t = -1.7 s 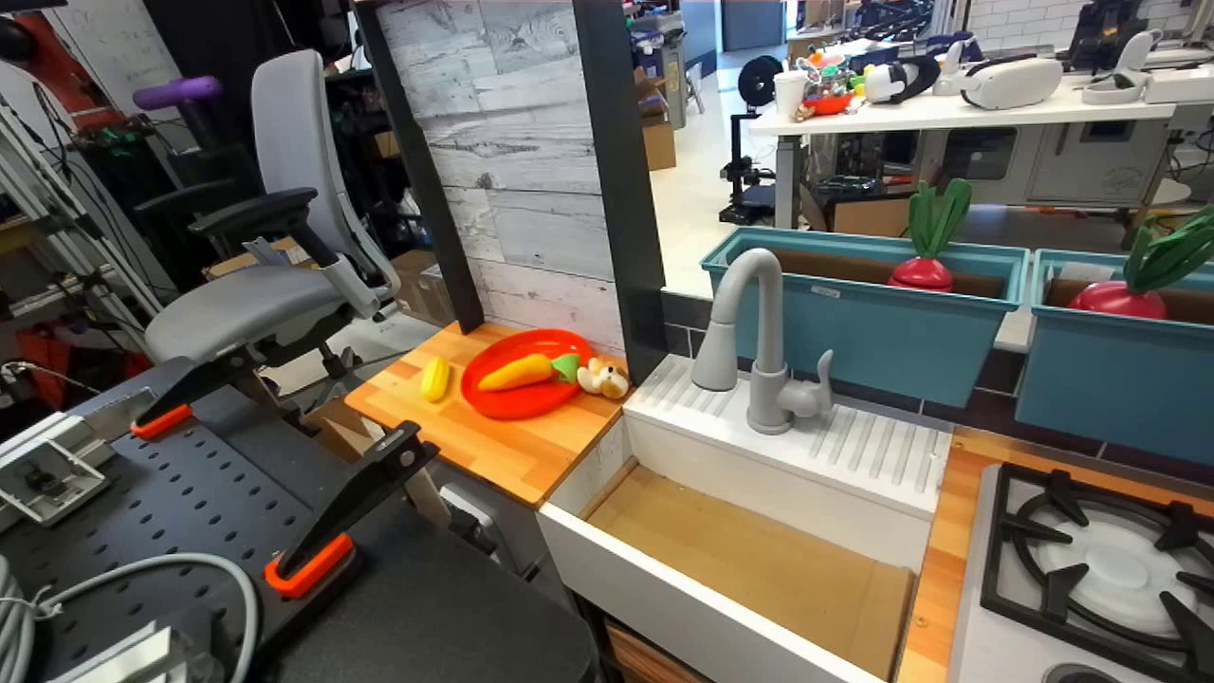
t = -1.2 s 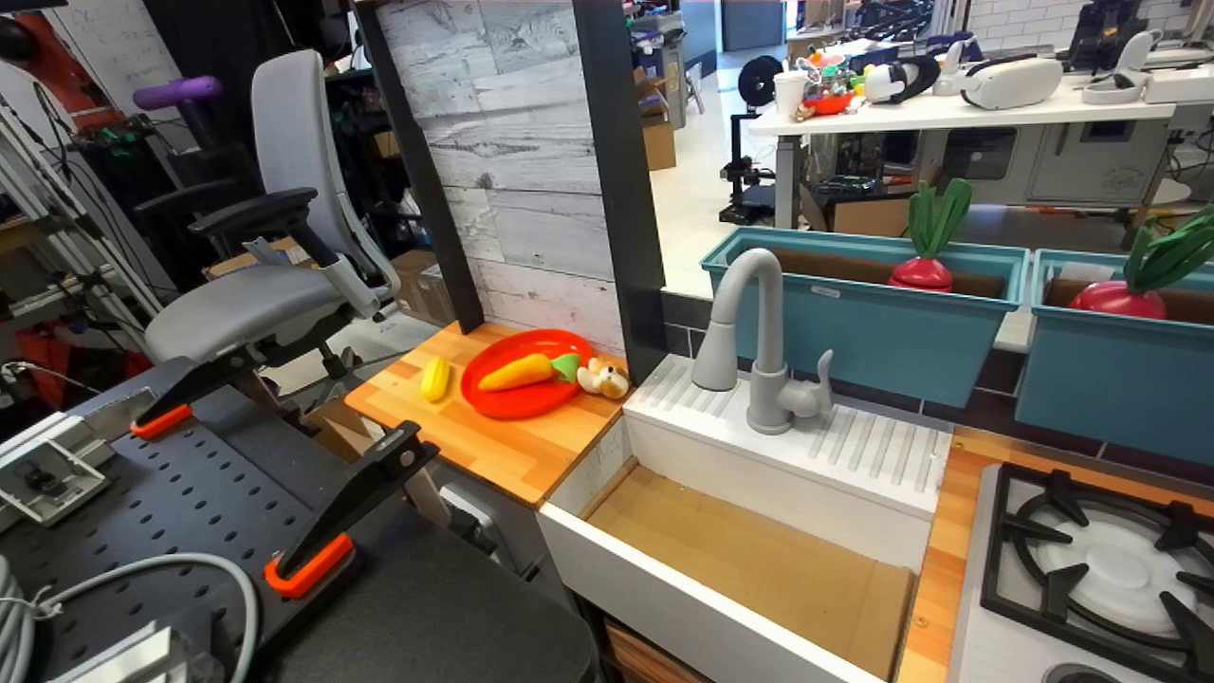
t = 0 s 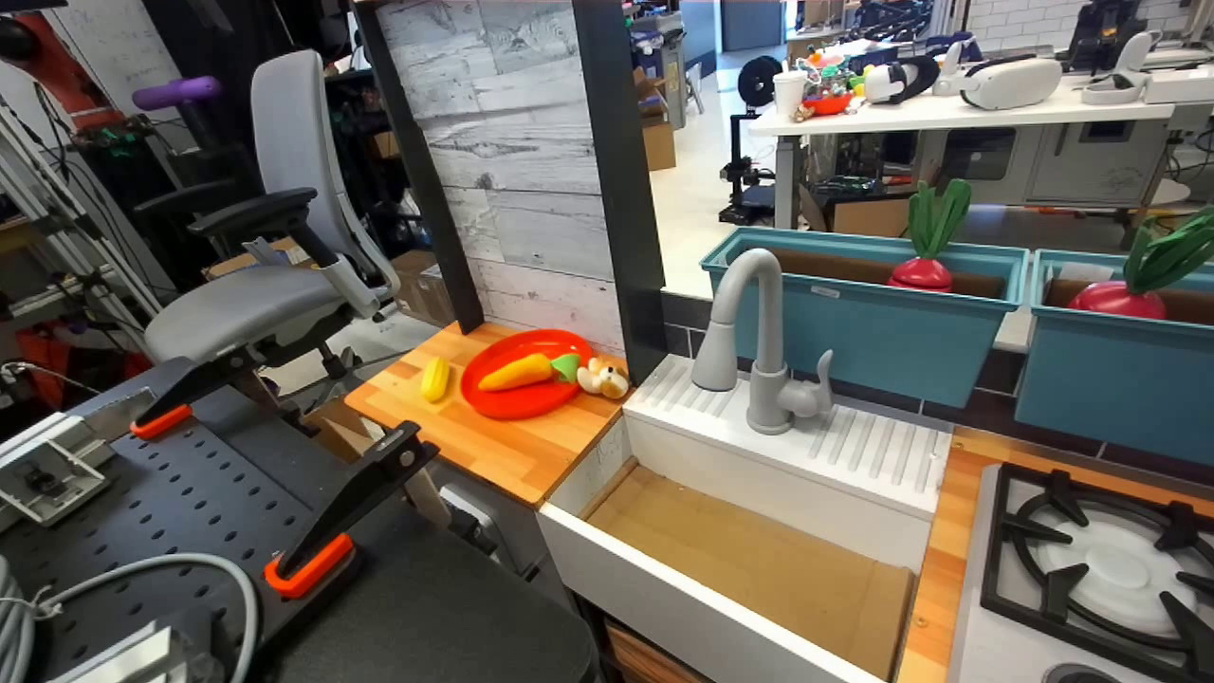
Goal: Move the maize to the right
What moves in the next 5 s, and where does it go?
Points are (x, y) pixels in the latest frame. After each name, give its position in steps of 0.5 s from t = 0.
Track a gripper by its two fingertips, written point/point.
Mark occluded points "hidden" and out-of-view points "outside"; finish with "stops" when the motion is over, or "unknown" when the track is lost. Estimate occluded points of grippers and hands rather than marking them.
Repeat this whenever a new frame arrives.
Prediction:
yellow toy maize: (434, 379) (434, 379) (434, 379) (434, 379) (434, 379) (434, 379) (434, 379) (434, 379) (431, 379) (423, 378) (406, 355)
gripper: outside/(235, 25) (406, 136)/(309, 169) (420, 201)/(327, 228) (414, 210)/(321, 236) (412, 264)/(325, 287) (429, 305)/(355, 329) (443, 338)/(376, 356) (452, 361)/(389, 376) (445, 374)/(412, 382) (434, 376)/(415, 380) (416, 355)/(397, 361)

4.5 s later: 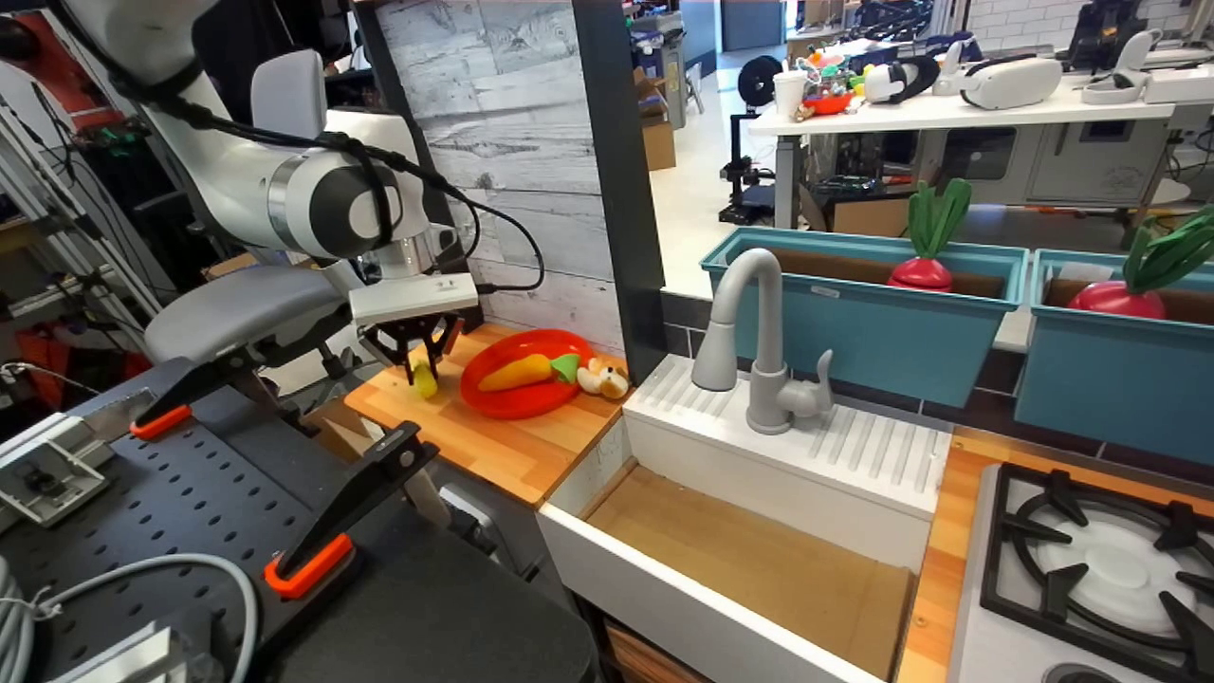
yellow toy maize: (423, 378) (407, 353) (429, 324) (475, 342) (505, 383) (510, 410) (540, 420) (548, 427) (541, 440) (543, 429) (548, 425)
gripper: (433, 376)/(414, 380) (416, 352)/(397, 358) (438, 323)/(418, 333) (488, 336)/(466, 348) (516, 378)/(493, 388) (523, 404)/(500, 411) (552, 411)/(528, 417) (561, 418)/(537, 423) (552, 434)/(528, 438) (556, 425)/(533, 428) (560, 423)/(537, 425)

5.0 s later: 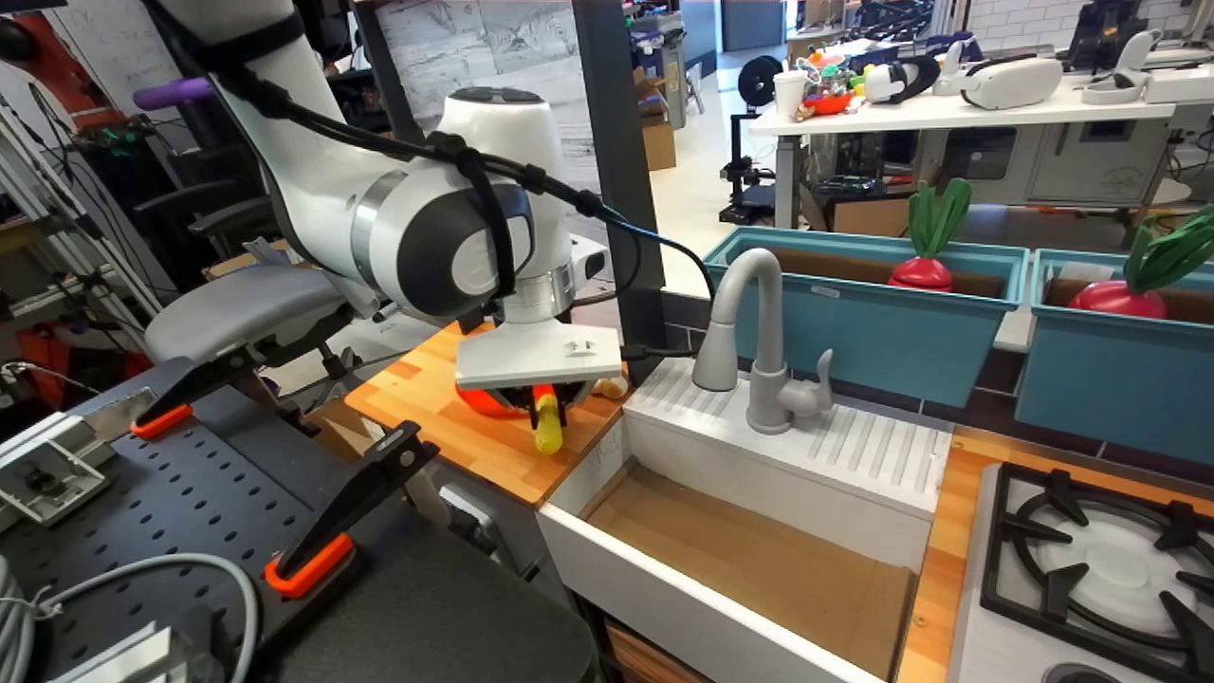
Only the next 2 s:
gripper: (560, 423)/(537, 425) (564, 423)/(538, 426) (580, 411)/(516, 419) (543, 379)/(471, 392) unknown

